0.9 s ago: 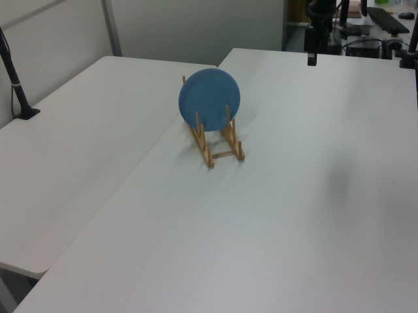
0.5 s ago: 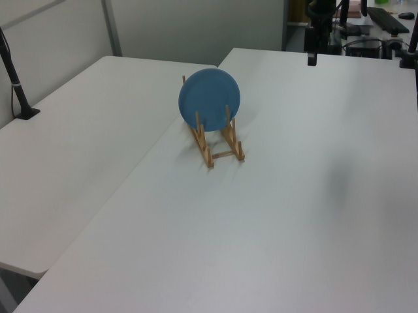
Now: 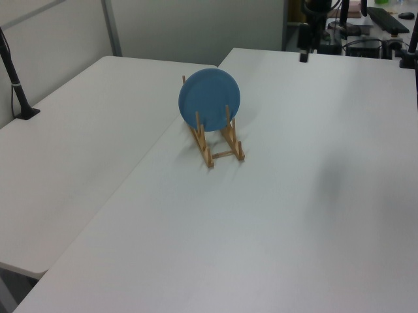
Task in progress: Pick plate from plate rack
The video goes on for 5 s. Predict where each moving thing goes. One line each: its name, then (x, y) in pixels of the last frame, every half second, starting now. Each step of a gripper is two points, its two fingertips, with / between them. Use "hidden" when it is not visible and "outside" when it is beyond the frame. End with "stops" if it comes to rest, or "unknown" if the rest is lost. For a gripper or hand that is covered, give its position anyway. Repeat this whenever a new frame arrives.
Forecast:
blue plate: (209, 100) (209, 100) (209, 100) (209, 100) (209, 98) (206, 87) (210, 58) (226, 69) (280, 114) (313, 144) (323, 161)
gripper: (315, 49)/(304, 62) (264, 49)/(252, 61) (241, 63)/(230, 74) (234, 73)/(225, 81) (230, 75)/(227, 78) (229, 67)/(228, 68) (235, 33)/(234, 34) (247, 52)/(246, 53) (285, 95)/(285, 96) (306, 123)/(307, 123) (310, 145)/(310, 145)

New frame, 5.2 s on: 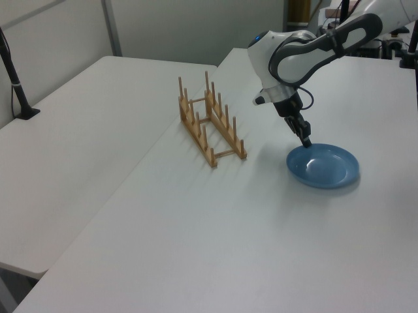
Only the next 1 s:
gripper: (307, 146)/(308, 147) (292, 116)/(297, 126) (295, 67)/(289, 84)

